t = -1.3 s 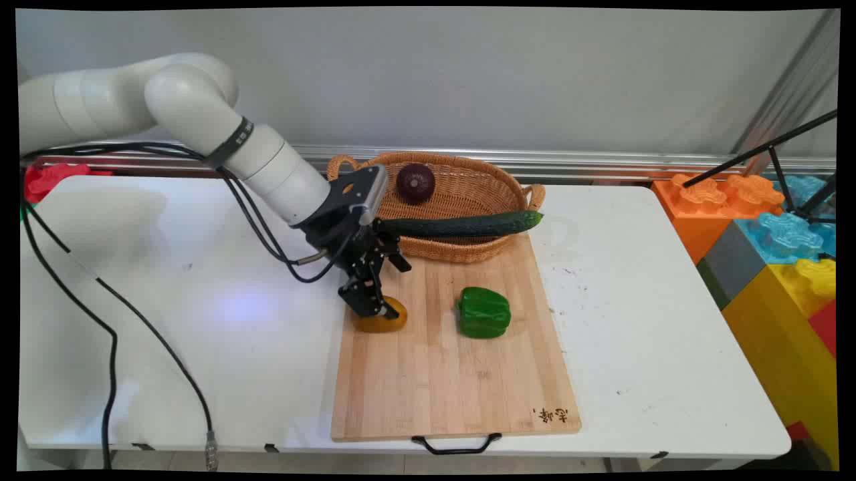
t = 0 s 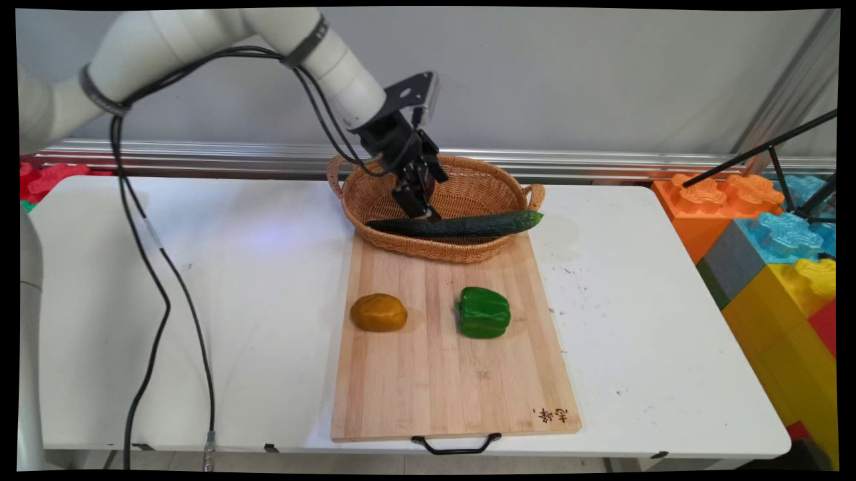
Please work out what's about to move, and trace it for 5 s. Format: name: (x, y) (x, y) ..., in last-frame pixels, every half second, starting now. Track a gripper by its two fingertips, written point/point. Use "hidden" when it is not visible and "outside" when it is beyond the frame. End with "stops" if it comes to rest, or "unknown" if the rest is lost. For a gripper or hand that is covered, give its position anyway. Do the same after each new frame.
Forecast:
green cucumber: (459, 226) (459, 226) (459, 224) (460, 215) (463, 187) (475, 160) (471, 181) (444, 258) (432, 321) (441, 355) (447, 367)
black robot gripper: (433, 220)/(444, 179) (441, 232)/(457, 196) (455, 238)/(466, 209) (467, 229)/(468, 209) (471, 201)/(471, 182) (483, 177)/(481, 156) (479, 200)/(478, 178) (453, 279)/(454, 255) (443, 343)/(444, 318) (456, 376)/(454, 353) (460, 387)/(457, 366)

